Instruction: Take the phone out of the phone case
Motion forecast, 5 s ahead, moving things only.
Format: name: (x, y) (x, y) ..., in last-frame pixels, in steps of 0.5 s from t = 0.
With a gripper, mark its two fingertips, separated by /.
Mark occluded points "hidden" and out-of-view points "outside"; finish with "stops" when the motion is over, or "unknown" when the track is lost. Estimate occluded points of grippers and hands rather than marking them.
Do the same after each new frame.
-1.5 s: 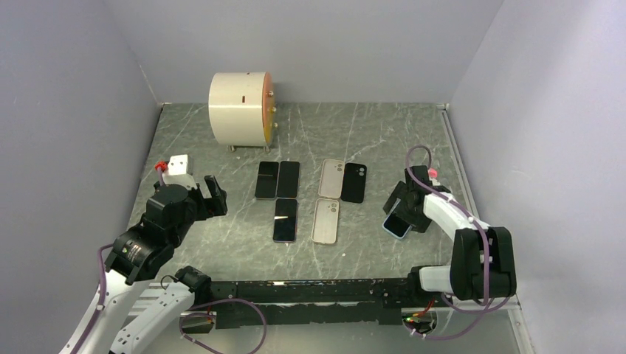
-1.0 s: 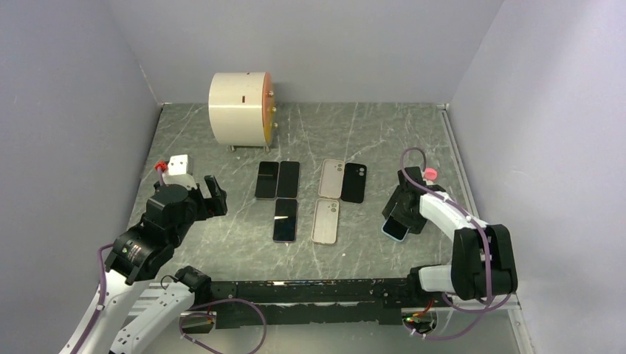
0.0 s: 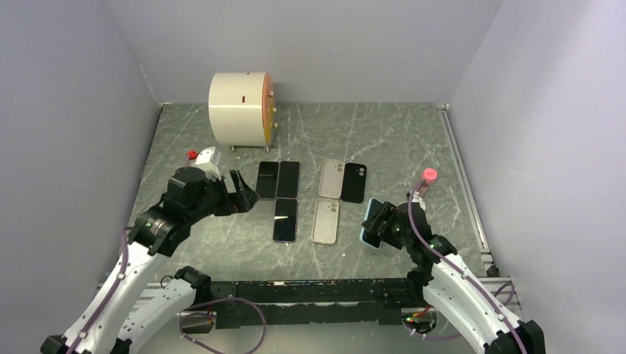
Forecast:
light blue phone case: (373, 223) (360, 220) (348, 217) (336, 211) (326, 201) (314, 190) (301, 182) (303, 186) (306, 188) stops
black phone: (373, 223) (360, 220) (348, 217) (336, 211) (326, 201) (314, 190) (301, 182) (303, 186) (306, 188) stops
robot's left gripper: (233, 198)/(258, 196) (269, 201)/(290, 197) (301, 200)/(322, 200) (321, 201)/(341, 202) (342, 201)/(343, 201) (311, 183)/(312, 183) (298, 176)/(299, 177) (299, 181)/(300, 181) (301, 182)/(302, 182) (307, 184)/(307, 185) (307, 185)/(308, 186)
robot's right gripper: (365, 223)/(382, 233) (354, 218)/(367, 225) (340, 218)/(354, 220) (333, 220)/(348, 219) (336, 214)/(351, 213) (332, 203)/(350, 198) (323, 205)/(341, 196) (323, 207)/(334, 195) (318, 212)/(324, 199) (317, 213)/(318, 202) (320, 216)/(320, 207)

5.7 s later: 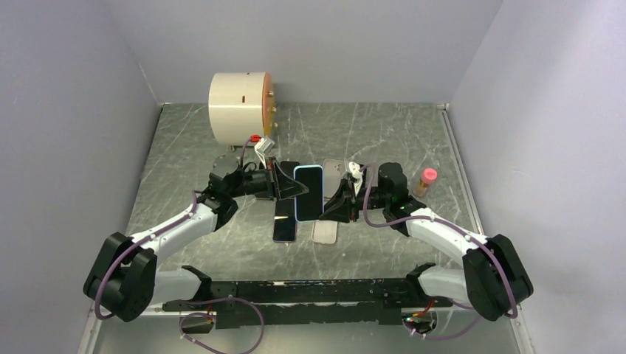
light blue phone case: (309, 193) (308, 196) (306, 195) (304, 185) (300, 178) (297, 176) (295, 170) (295, 161) (297, 163) (297, 164) (297, 169)
black phone: (309, 193) (308, 196) (306, 195) (304, 185) (300, 178) (297, 176) (295, 170) (295, 161) (297, 163) (297, 164) (297, 169)
robot's left gripper: (308, 187)/(308, 188) (309, 190)/(309, 190) (309, 188)/(309, 188) (308, 177)/(308, 178) (301, 167)/(301, 168) (297, 170)/(298, 170) (291, 158)/(292, 158) (291, 152)/(292, 152) (293, 154)/(294, 154) (293, 156)/(293, 155) (297, 161)/(297, 160)
robot's right gripper: (319, 217)/(319, 212) (316, 222)/(316, 217) (313, 220)/(312, 215) (307, 206)/(307, 202) (308, 197)/(309, 193) (312, 201)/(319, 186) (303, 204)/(313, 195) (294, 197)/(302, 186) (293, 191)/(300, 180) (290, 195)/(295, 185) (295, 197)/(297, 194)

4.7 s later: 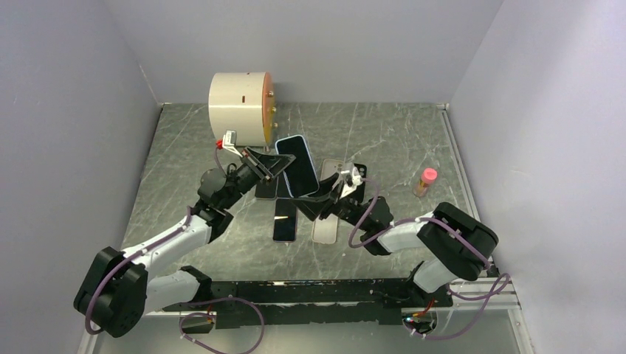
light blue phone case: (297, 166) (297, 170) (298, 175) (300, 179) (302, 178) stops
black phone: (297, 166) (297, 170) (298, 175) (300, 179) (302, 178) stops
robot's left gripper: (294, 157)/(294, 156) (297, 162)/(298, 161) (297, 164)/(297, 163) (302, 169)/(302, 169) (302, 166)/(302, 166) (307, 166)/(307, 166) (311, 170)/(311, 170) (313, 174)/(313, 174) (312, 173)/(313, 174) (301, 179)/(310, 181) (282, 182)/(301, 182)
robot's right gripper: (290, 198)/(295, 186) (299, 194)/(301, 190) (306, 208)/(311, 195) (310, 211)/(312, 196) (314, 204)/(315, 194) (313, 203)/(314, 194) (311, 200)/(312, 193) (313, 194)/(315, 189) (312, 192)/(313, 191) (314, 188)/(314, 188) (314, 187)/(315, 187)

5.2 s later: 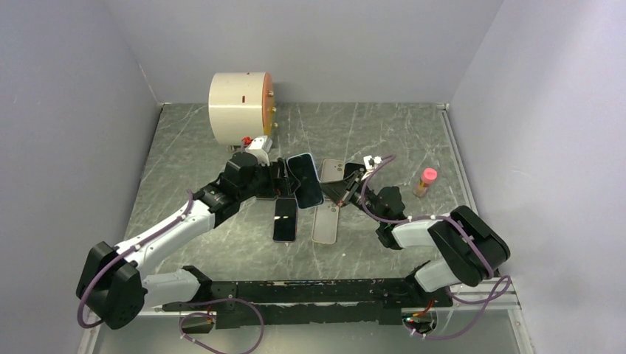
light blue phone case: (305, 180) (302, 188) (305, 192) (307, 190) (309, 192) (311, 192) (310, 192) (307, 190) (307, 179) (325, 187) (343, 209)
black phone: (305, 180) (302, 188) (305, 192) (307, 190) (309, 192) (311, 192) (308, 194) (302, 196) (290, 202) (276, 207) (266, 210)
robot's left gripper: (276, 181)/(299, 182) (278, 182)/(304, 188) (284, 186)/(309, 197) (296, 193)/(318, 211) (299, 189)/(319, 206) (298, 189)/(314, 203) (303, 196)/(304, 197) (295, 194)/(296, 195) (298, 195)/(299, 195) (279, 195)/(280, 196) (269, 197)/(270, 198)
robot's right gripper: (316, 184)/(316, 184) (313, 189)/(314, 188) (316, 194)/(317, 194) (317, 193)/(317, 193) (316, 193)/(317, 193) (317, 194)/(317, 194) (316, 193)/(316, 193) (312, 193)/(312, 193) (315, 182)/(316, 182) (336, 183)/(337, 183) (361, 220)/(361, 220)

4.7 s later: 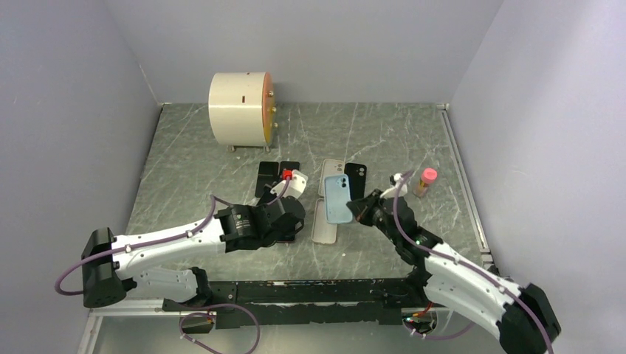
light blue phone case: (337, 199) (349, 219) (352, 228) stops
black phone: (269, 208) (264, 212) (258, 215) (255, 218) (253, 220) (254, 222) (259, 224) (257, 227) (256, 227) (259, 225) (265, 222)
robot's left gripper: (271, 196)/(272, 197) (267, 200)/(269, 200) (261, 206)/(262, 206) (256, 214)/(257, 214) (255, 220)/(256, 220) (255, 226)/(256, 226) (260, 227)/(262, 228) (257, 234)/(260, 236) (242, 226)/(264, 228) (241, 233)/(257, 227) (255, 223)/(263, 220)
robot's right gripper: (350, 202)/(350, 202) (365, 227)/(366, 227) (363, 232)/(363, 233) (360, 229)/(363, 231) (362, 229)/(363, 229) (358, 222)/(366, 228) (357, 214)/(370, 222) (358, 216)/(371, 224) (357, 216)/(374, 224) stops

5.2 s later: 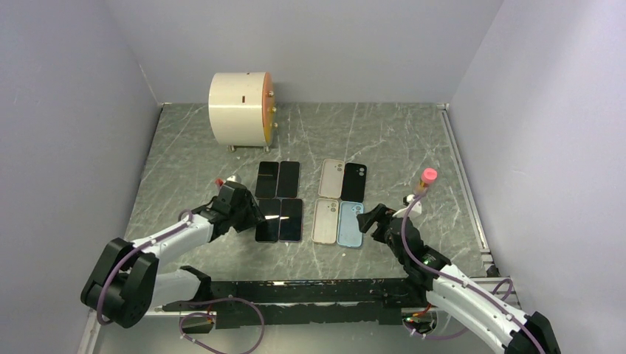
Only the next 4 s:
robot's left gripper: (253, 223)/(264, 218) (254, 216)/(275, 209) (293, 216)/(315, 213) (309, 216)/(332, 216) (304, 219)/(327, 220) (299, 219)/(323, 220) (286, 201)/(311, 200) (225, 186)/(254, 181) (179, 181)/(213, 176)
robot's right gripper: (359, 215)/(378, 222) (362, 210)/(383, 217) (363, 210)/(384, 218) (365, 212)/(386, 219) (365, 212)/(386, 219) (365, 212)/(386, 219) (373, 202)/(398, 211) (396, 188)/(423, 195) (424, 178)/(457, 187)

